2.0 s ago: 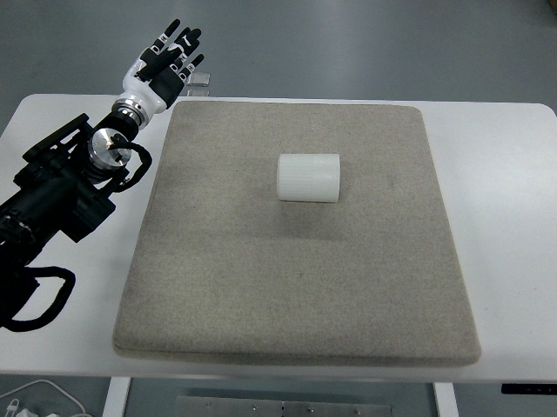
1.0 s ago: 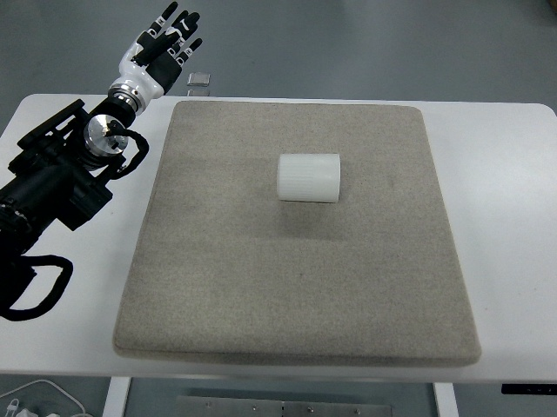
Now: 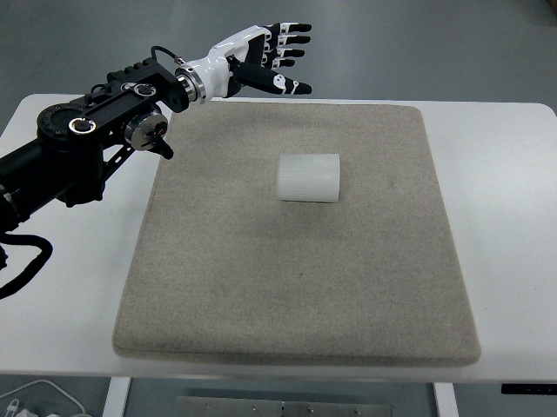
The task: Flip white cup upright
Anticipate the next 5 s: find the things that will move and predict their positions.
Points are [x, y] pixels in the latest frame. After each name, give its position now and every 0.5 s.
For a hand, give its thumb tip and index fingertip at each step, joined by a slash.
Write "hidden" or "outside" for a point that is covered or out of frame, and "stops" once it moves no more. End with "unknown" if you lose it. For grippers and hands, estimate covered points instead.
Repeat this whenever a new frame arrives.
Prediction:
white mug: [308, 177] [308, 177] [308, 177] [308, 177] [308, 177] [306, 178] [301, 180] [309, 151] [320, 92] [313, 40] [289, 35]
black and white robot hand: [311, 89]/[310, 27] [306, 127]/[319, 68] [302, 164]/[329, 110] [298, 200]/[338, 150] [301, 201]/[341, 153] [303, 204]/[342, 156] [300, 207]/[339, 162] [312, 180]/[346, 130] [332, 113]/[345, 58] [325, 49]/[321, 8] [302, 44]/[287, 0]

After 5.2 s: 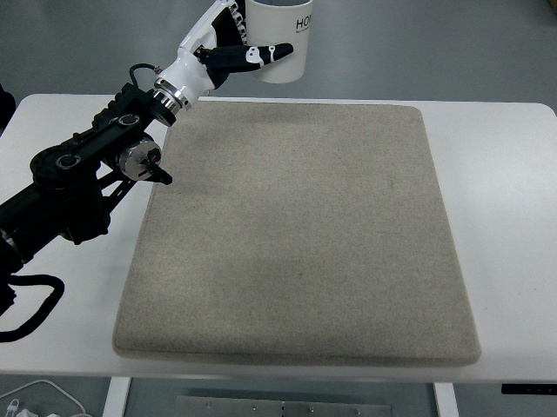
white mug: [279, 36] [258, 71] [249, 101] [240, 130] [237, 142] [230, 147] [221, 151] [221, 151] [218, 152] [214, 153] [211, 154]
black and white robot hand: [292, 48]/[273, 0] [271, 91]/[261, 20] [263, 120]/[253, 53] [254, 149]/[245, 86] [251, 160]/[241, 100] [250, 158]/[237, 95] [248, 154]/[233, 87] [237, 128]/[219, 67] [197, 79]/[173, 42] [157, 30]/[128, 16] [123, 3]/[92, 3]

